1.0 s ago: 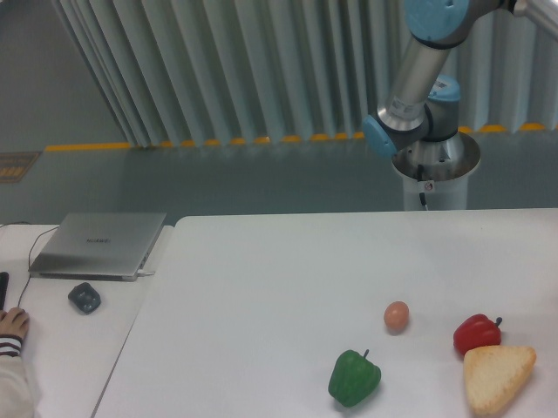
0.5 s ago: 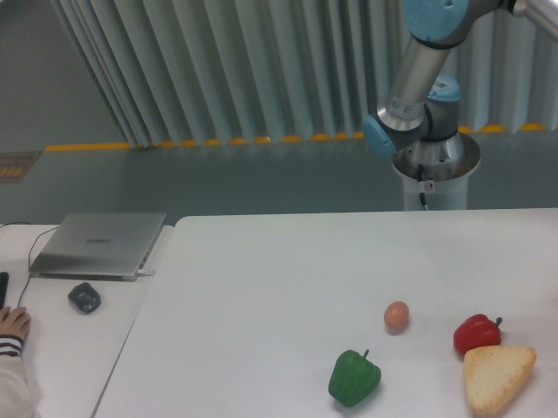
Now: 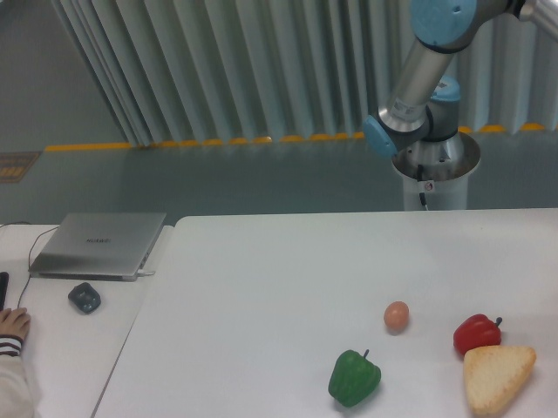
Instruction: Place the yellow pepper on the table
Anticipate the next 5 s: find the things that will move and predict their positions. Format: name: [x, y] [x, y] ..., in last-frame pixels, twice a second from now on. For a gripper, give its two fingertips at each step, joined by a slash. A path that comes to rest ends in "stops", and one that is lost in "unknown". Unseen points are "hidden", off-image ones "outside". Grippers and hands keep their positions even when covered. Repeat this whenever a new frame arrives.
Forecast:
gripper: outside outside outside outside outside outside outside outside outside [526, 285]/[521, 269] [544, 302]/[537, 286]

